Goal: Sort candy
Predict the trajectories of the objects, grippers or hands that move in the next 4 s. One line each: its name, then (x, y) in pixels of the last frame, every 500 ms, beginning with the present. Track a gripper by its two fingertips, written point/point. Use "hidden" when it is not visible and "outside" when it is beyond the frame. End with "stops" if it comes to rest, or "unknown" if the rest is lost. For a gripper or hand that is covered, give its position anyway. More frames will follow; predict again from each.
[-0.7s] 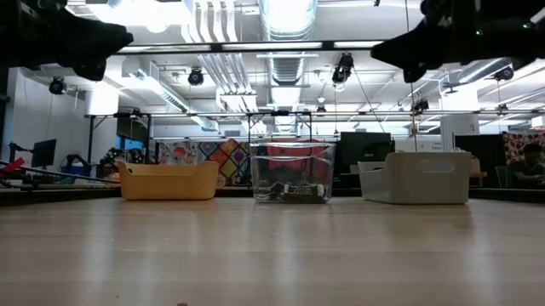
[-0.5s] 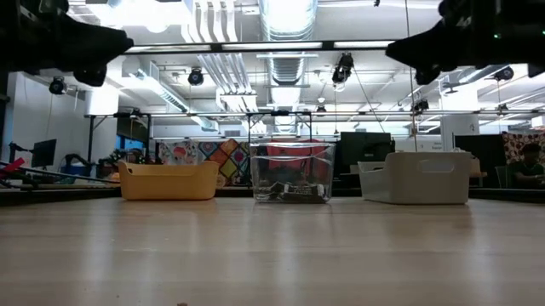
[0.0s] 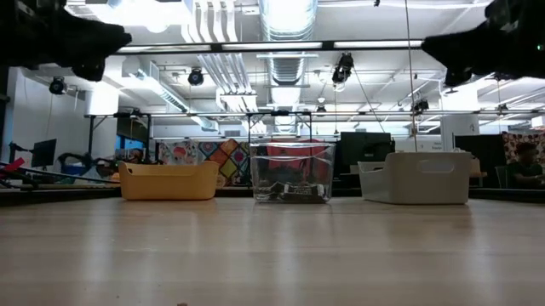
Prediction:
robot's left gripper: (127, 36)/(123, 31) (126, 44)/(121, 39) (131, 51)/(127, 46) stops
robot's right gripper: (419, 53)/(416, 55) (427, 68)/(424, 70) (427, 75)/(424, 76) (427, 75)/(424, 76) (427, 89)/(425, 92) stops

